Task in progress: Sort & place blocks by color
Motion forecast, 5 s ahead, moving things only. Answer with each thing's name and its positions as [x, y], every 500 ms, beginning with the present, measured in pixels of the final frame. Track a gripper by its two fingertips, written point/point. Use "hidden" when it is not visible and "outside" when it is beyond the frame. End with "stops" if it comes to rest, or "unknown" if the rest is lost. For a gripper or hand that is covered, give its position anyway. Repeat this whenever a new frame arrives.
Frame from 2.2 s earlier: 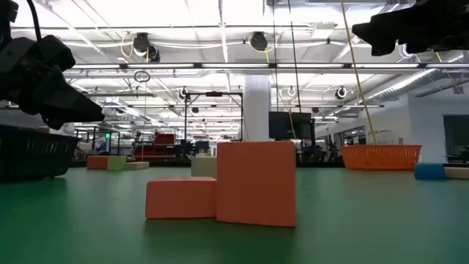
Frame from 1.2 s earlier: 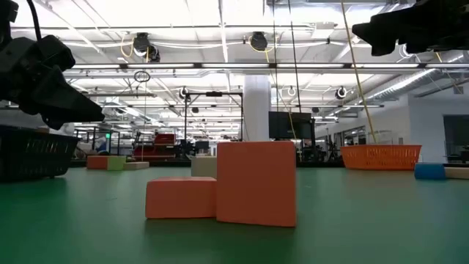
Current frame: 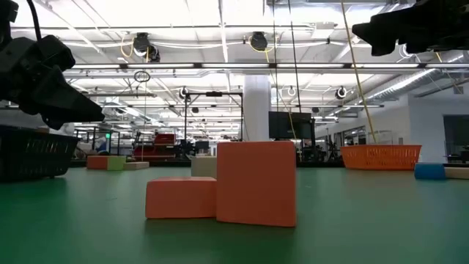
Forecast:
long natural wood block: [459, 173] [459, 173] [459, 173] [459, 173] [459, 173] [459, 173] [459, 173] [459, 173] [459, 173] [448, 167] [437, 161]
robot's right gripper: [370, 14]/[354, 25] [370, 11]/[354, 28] [369, 6]/[355, 31] outside/[348, 13] [338, 10]/[336, 28] [380, 102]/[387, 110] [447, 139]/[452, 140] [459, 143]/[465, 144] [460, 159]/[464, 156] [461, 172]/[461, 167] [450, 156]/[452, 153]

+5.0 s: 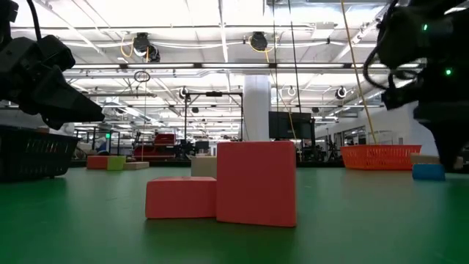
long natural wood block: [437, 161] [375, 100] [372, 113] [368, 136] hidden hidden hidden hidden hidden hidden hidden
robot's left gripper: [102, 116]/[99, 110] [102, 116]/[99, 110] [102, 117]/[99, 110] [102, 117]/[99, 110] [104, 114]/[100, 108] [124, 56]/[123, 47] [142, 64]/[145, 56] [125, 118]/[134, 115] [107, 151]/[117, 150] [112, 160]/[123, 158] [111, 165]/[122, 164]
robot's right gripper: [450, 156]/[452, 153] [374, 103]/[381, 102] [369, 123]/[376, 120] [363, 136]/[375, 133] [355, 129]/[372, 127] [332, 101]/[348, 106] [322, 90]/[335, 98] stops

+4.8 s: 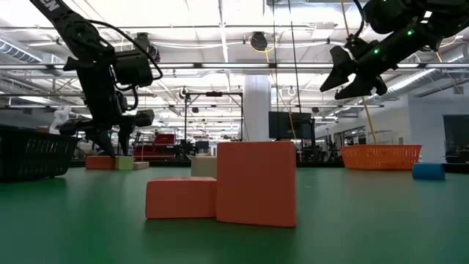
green rectangular block: [125, 163] [122, 164] [119, 164] [131, 136] [148, 101] [123, 86] [36, 102] hidden hidden hidden hidden
robot's left gripper: [109, 163]/[120, 162] [113, 154]/[124, 151] [110, 160]/[121, 158] [115, 168]/[119, 168] [158, 133]/[161, 132] [134, 49]/[134, 43] outside outside [49, 72]/[61, 56] [113, 44]/[119, 28] [123, 46]/[129, 32]
robot's right gripper: [323, 92]/[337, 100] [324, 93]/[337, 101] [324, 93]/[337, 101] [322, 94]/[336, 103] [310, 99]/[323, 110] [307, 102]/[320, 112] [307, 101]/[319, 111] [307, 101]/[319, 111] [286, 84]/[295, 95] [264, 106]/[272, 113] [244, 124]/[256, 127]

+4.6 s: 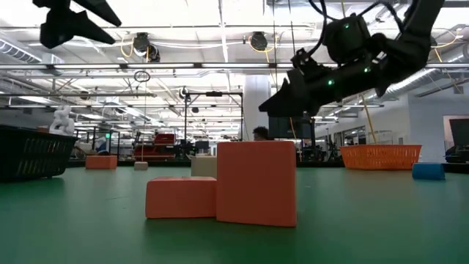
green cylinder block: hidden hidden hidden hidden hidden [218, 81] [203, 37] [202, 38] [202, 41] [200, 48] [176, 73]
robot's left gripper: [116, 43]/[122, 27] [123, 46]/[129, 32] [126, 48]/[131, 35] [126, 49]/[132, 37] [127, 51]/[132, 40] [158, 69]/[161, 65] [194, 59]/[197, 54] [202, 51]/[205, 44] [204, 55]/[207, 50] [201, 60]/[205, 53] [178, 89]/[182, 84]
robot's right gripper: [262, 108]/[270, 115] [244, 127]/[256, 128] [246, 136]/[259, 140] [236, 156]/[249, 157] [239, 155]/[244, 157] [214, 73]/[216, 81] [199, 24]/[200, 34] [199, 26]/[199, 36] [199, 29]/[199, 38] [198, 32]/[201, 58] [227, 51]/[231, 79]

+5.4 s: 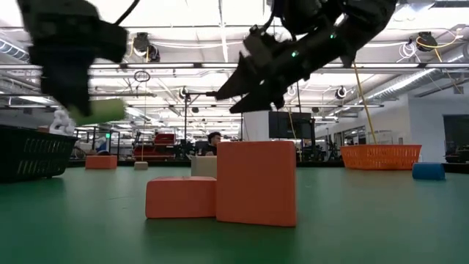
green cylinder block: [97, 111] [7, 119] hidden hidden hidden hidden hidden hidden hidden hidden hidden
blue block: hidden hidden hidden hidden hidden hidden [235, 126] [246, 92] [300, 52] hidden hidden
robot's left gripper: [82, 124]/[84, 117] outside outside outside outside outside [47, 91]/[53, 85] [126, 56]/[129, 46] [161, 47]/[165, 39] [159, 86]/[166, 84] [156, 95]/[165, 94]
robot's right gripper: [220, 92]/[234, 108] [213, 121]/[228, 131] [211, 131]/[227, 139] [218, 142]/[233, 146] [217, 159]/[233, 163] [219, 165]/[231, 168] [220, 140]/[225, 143] [234, 80]/[238, 86] [276, 39]/[276, 54] [451, 19]/[455, 43] outside

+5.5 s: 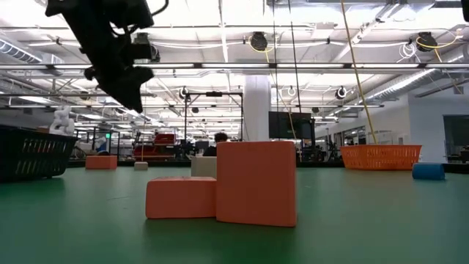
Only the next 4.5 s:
red rectangular block: [101, 162] [101, 162] [101, 162] [100, 162] [103, 151] [110, 131] [124, 72] [133, 37] hidden hidden
robot's left gripper: [133, 111]/[141, 113] [96, 132]/[99, 136] [97, 151]/[96, 156] [101, 154]/[100, 159] [95, 167]/[95, 168] [114, 136]/[115, 137] [152, 86]/[153, 85] [96, 3]/outside outside outside
robot's right gripper: outside outside outside [441, 30]/[422, 79] [434, 34]/[415, 82] [367, 72]/[363, 97] [313, 71]/[318, 82] [366, 113]/[375, 116] [382, 115]/[388, 120] [382, 115]/[387, 120]

